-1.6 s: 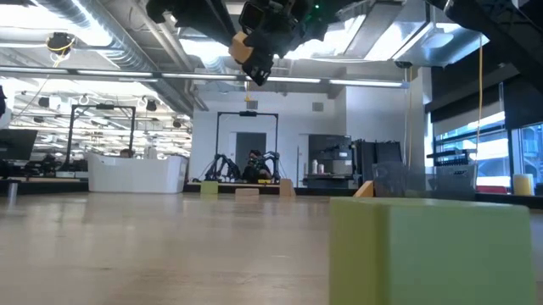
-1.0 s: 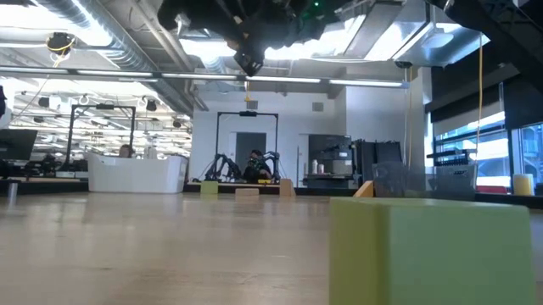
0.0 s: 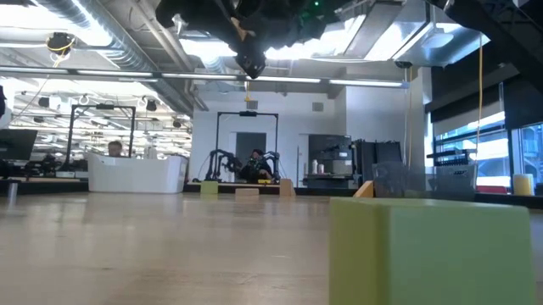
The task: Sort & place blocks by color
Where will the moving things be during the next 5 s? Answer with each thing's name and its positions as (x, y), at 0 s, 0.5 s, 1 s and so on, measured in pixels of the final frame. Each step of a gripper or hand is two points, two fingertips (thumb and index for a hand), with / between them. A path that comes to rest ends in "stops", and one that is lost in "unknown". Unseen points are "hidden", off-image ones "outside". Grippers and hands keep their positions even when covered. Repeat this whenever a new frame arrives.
hand on the right: outside outside outside outside outside outside outside outside outside (518, 79)/(388, 47) (526, 124)/(382, 85)
robot's left gripper: (247, 43)/(244, 46) (175, 46)/(170, 38) outside outside outside outside (64, 36)/(77, 12) (136, 49)/(148, 37) (160, 61)/(173, 54) (164, 68)/(177, 60) (164, 67)/(178, 60)
robot's right gripper: (243, 25)/(233, 47) (250, 45)/(242, 63) (263, 45)/(249, 58) (264, 38)/(247, 52) (264, 38)/(247, 51) (264, 85)/(262, 95) (300, 119)/(307, 117) (298, 127)/(290, 124) (295, 164)/(283, 159) (295, 189)/(282, 183) (286, 190)/(274, 185)

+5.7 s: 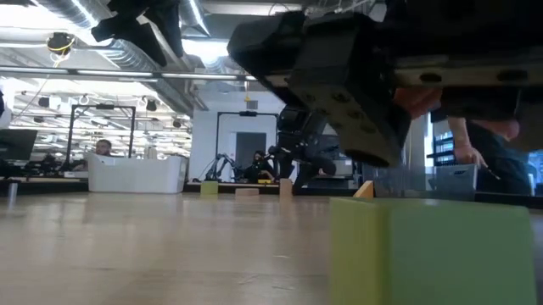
plain wooden block: (286, 187) (281, 187) (281, 186) (270, 166) (229, 132) (192, 99) (192, 97) (177, 87) (167, 79) (162, 75) (160, 74)
hand on the right: (512, 132)/(399, 102) (522, 162)/(397, 123) (535, 123)/(399, 75) (502, 58)/(409, 8) outside outside outside outside outside outside outside
robot's left gripper: (169, 65)/(183, 56) (175, 62)/(189, 52) (176, 61)/(190, 51) (176, 61)/(190, 51) (176, 57)/(189, 51) (165, 34)/(178, 26) (167, 31)/(175, 28) (168, 32)/(170, 37) (170, 51)/(170, 55) (163, 62)/(162, 65) (162, 65)/(161, 67)
robot's right gripper: (292, 192)/(280, 187) (288, 194)/(277, 190) (286, 189)/(279, 187) (278, 169)/(273, 167) (226, 136)/(226, 135) (188, 101)/(191, 100) (187, 99)/(190, 98) (178, 93)/(181, 91) (162, 81)/(165, 79) (160, 76)/(163, 74) (157, 75)/(160, 73)

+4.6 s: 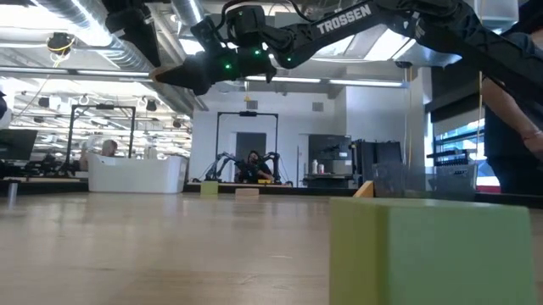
plain wooden block: (161, 74) (160, 74) (159, 77) (159, 80) (153, 90) (140, 113) (131, 136) (134, 148) hidden hidden hidden
robot's left gripper: (162, 62)/(161, 66) (162, 65)/(161, 67) (164, 67)/(162, 69) (165, 78)/(164, 80) (158, 72)/(158, 73) (141, 86)/(147, 87) (135, 132)/(142, 134) (136, 138)/(148, 141) (156, 108)/(165, 108) (162, 79)/(167, 74) (163, 77)/(168, 73)
robot's right gripper: (159, 76)/(162, 74) (156, 75)/(160, 73) (156, 72)/(160, 70) (159, 79)/(163, 76) (179, 91)/(186, 87) (239, 89)/(245, 87) (262, 65)/(265, 67) (270, 72)/(273, 74) (326, 65)/(324, 69) (337, 43)/(331, 53) (313, 38)/(312, 49)

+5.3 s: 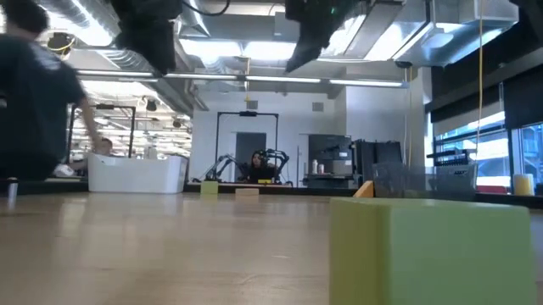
robot's left gripper: (168, 74)/(175, 70) (201, 94)/(211, 90) (228, 141)/(240, 137) (215, 162)/(228, 162) (217, 162)/(229, 161) (211, 175)/(223, 176) (204, 175)/(216, 177) (205, 178)/(218, 178) (211, 177)/(223, 178) (206, 177)/(218, 179) (213, 170)/(224, 173)
robot's right gripper: (289, 67)/(288, 71) (279, 99)/(280, 100) (290, 105)/(292, 106) stops

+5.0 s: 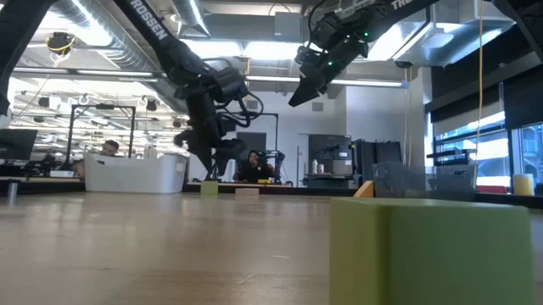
green cube: (209, 188) (209, 188) (209, 188) (209, 188) (209, 188) (209, 188) (209, 188) (210, 188) (210, 188) (212, 188) (225, 189)
robot's left gripper: (213, 170)/(224, 173) (215, 165)/(224, 166) (218, 166)/(223, 166) (220, 166)/(215, 169) (217, 176)/(211, 180) (216, 176)/(210, 180) (214, 179)/(209, 184) (219, 179)/(211, 184) (215, 178)/(206, 183) (217, 181)/(208, 185) (222, 185)/(212, 188)

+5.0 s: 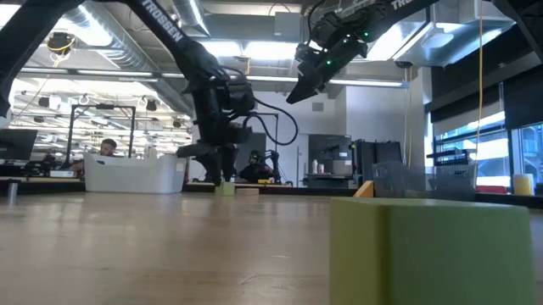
green cube: (225, 189) (237, 190) (208, 189) (208, 189) (208, 189) (208, 189) (208, 189) (208, 189) (208, 189) (210, 184) (213, 175)
robot's left gripper: (222, 185)/(212, 188) (231, 185)/(222, 188) (229, 161)/(225, 163) (208, 166)/(214, 163) (205, 166)/(212, 164) (205, 166)/(213, 164) (210, 166)/(219, 162) (207, 181)/(216, 180) (202, 196)/(210, 198) (204, 196)/(207, 198) (217, 172)/(219, 168)
robot's right gripper: (287, 101)/(290, 102) (289, 104)/(291, 104) (310, 79)/(307, 84) (332, 77)/(324, 84) stops

